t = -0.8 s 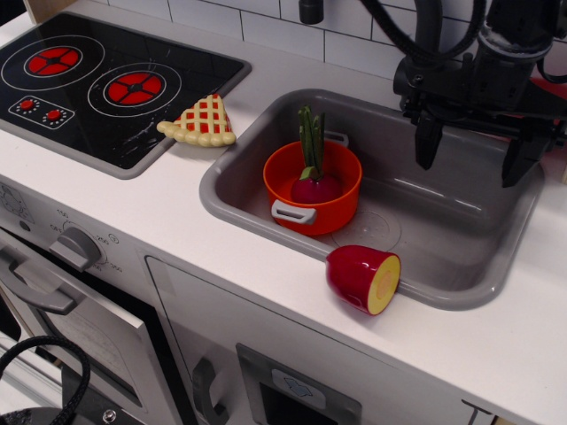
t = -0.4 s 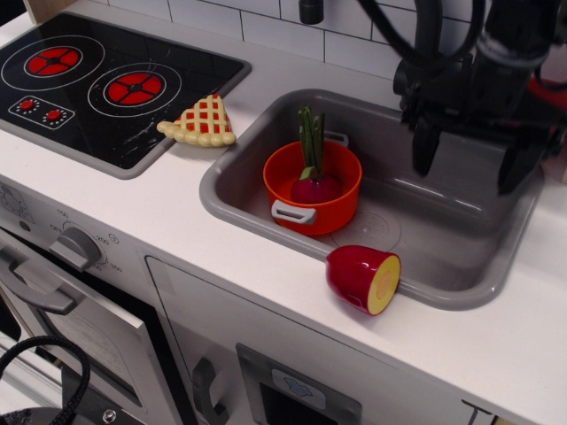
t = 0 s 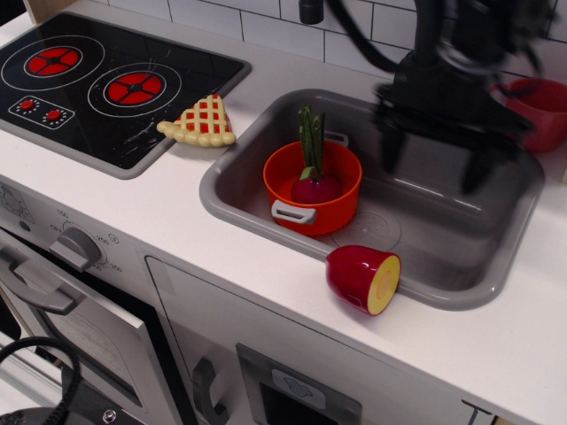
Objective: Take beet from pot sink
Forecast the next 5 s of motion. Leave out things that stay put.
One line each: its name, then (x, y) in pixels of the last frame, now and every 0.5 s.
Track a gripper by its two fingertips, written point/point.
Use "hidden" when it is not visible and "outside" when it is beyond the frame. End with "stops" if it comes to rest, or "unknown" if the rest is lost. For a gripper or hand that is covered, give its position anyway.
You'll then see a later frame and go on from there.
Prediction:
purple toy beet with green stalks: (315, 166) (315, 166) (315, 166) (317, 166) (318, 166) (323, 145) (338, 120) (386, 141) (426, 189) (441, 215) (442, 222)
black two-finger gripper: (388, 173)/(468, 192) (299, 115)/(372, 130) (278, 123)/(348, 137) (287, 139)/(345, 151) (306, 151)/(340, 158) (314, 126)/(332, 130) (328, 93)/(345, 94) (376, 111)/(394, 111) (416, 162)/(435, 162) (437, 191)/(467, 192) (435, 186)/(497, 188)

